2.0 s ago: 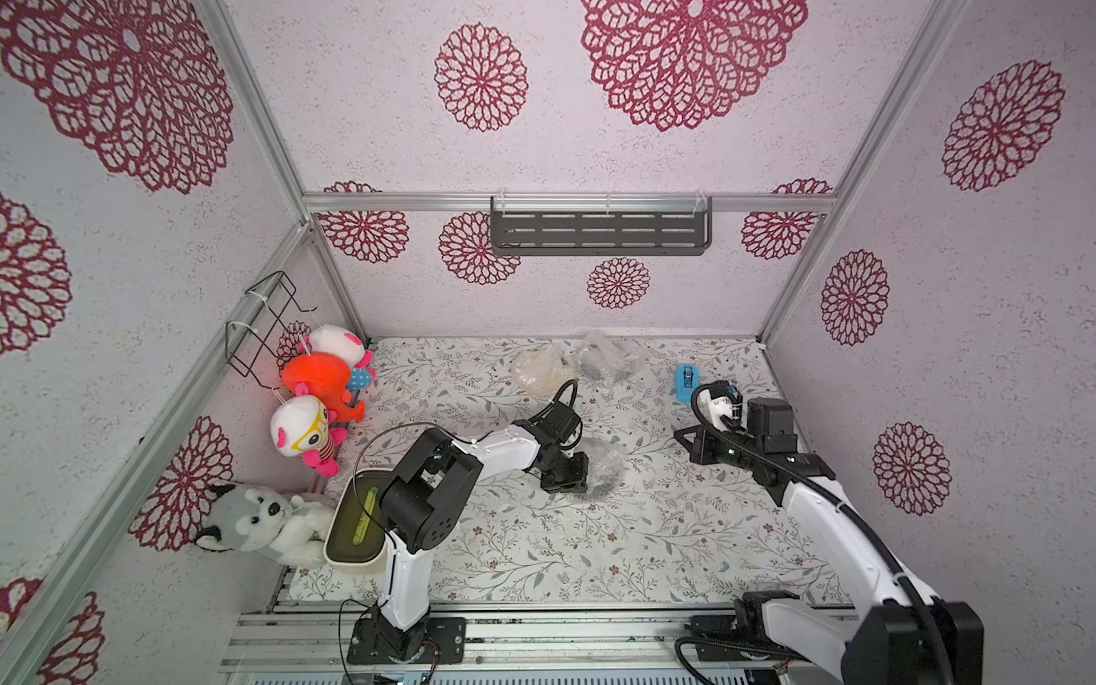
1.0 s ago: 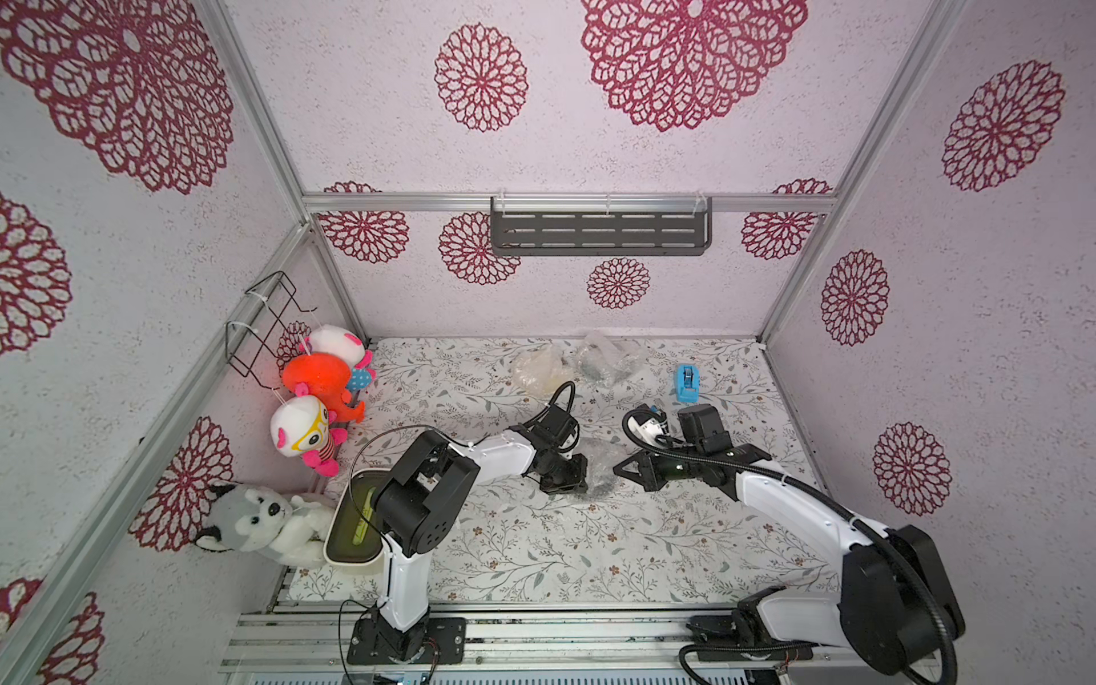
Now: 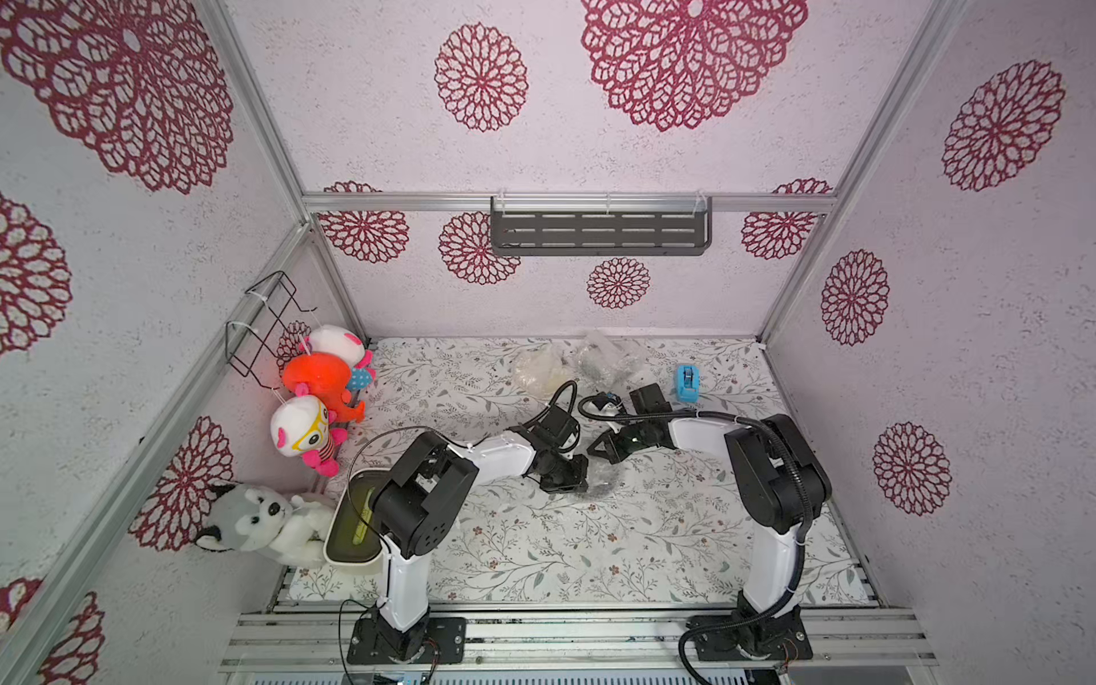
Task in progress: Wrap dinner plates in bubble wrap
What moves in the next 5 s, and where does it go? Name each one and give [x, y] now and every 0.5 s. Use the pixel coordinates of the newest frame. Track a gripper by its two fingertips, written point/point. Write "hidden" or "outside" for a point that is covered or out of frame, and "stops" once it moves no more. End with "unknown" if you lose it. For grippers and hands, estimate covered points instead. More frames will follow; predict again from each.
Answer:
robot's right gripper: [590, 451]/[590, 451] [585, 453]/[590, 447] [585, 444]/[595, 433] [597, 432]/[598, 431] [590, 465]/[591, 465] [599, 481]/[600, 481] [614, 483]/[626, 483] [613, 503]/[622, 502] [618, 510]/[619, 510] [611, 508]/[619, 510] [616, 493]/[630, 496]

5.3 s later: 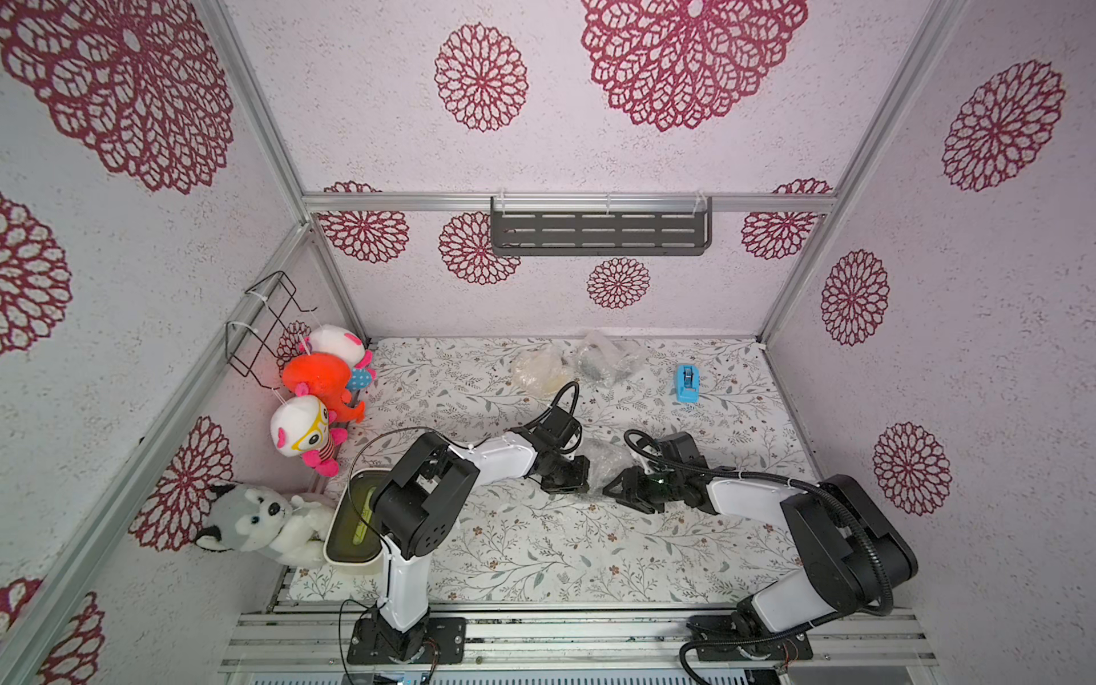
robot's left gripper: [588, 490]/[589, 490] [588, 490]/[589, 490] [588, 490]/[589, 490] [589, 490]/[589, 490] [589, 491]/[589, 491] [597, 472]/[599, 472] [590, 467]/[591, 467] [584, 477]/[585, 477] [585, 477]/[586, 477] [576, 452]/[580, 451] [580, 466]/[581, 466]
robot's right gripper: [603, 492]/[616, 499] [602, 486]/[615, 493] [597, 486]/[610, 493] [608, 467]/[620, 470] [595, 470]/[605, 474] [599, 475]/[600, 476] [599, 478]/[601, 479] [600, 478]/[601, 479] [591, 471]/[603, 476] [599, 474]/[601, 474] [600, 473]/[602, 474]

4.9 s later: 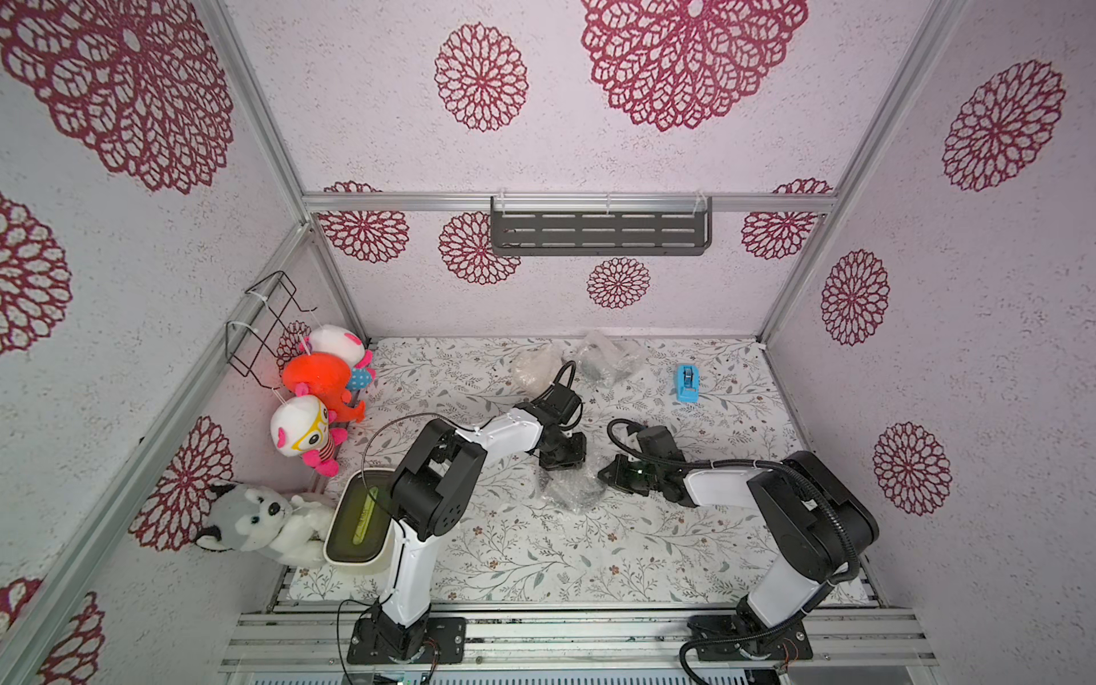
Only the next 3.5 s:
bubble-wrapped gray plate: [572, 481] [582, 466] [586, 417] [590, 408] stops
robot's left gripper: [580, 466]/[581, 466] [550, 449]/[567, 446] [449, 456]/[491, 436] [399, 449]/[441, 423] [337, 466]/[378, 439] [364, 444]/[405, 426] [371, 438]/[412, 423] [371, 430]/[413, 417]
robot's right gripper: [601, 475]/[603, 476] [608, 464]/[610, 465] [608, 417]/[610, 418] [632, 407]/[659, 430] [743, 443]/[788, 463] [706, 436]/[745, 439] stops

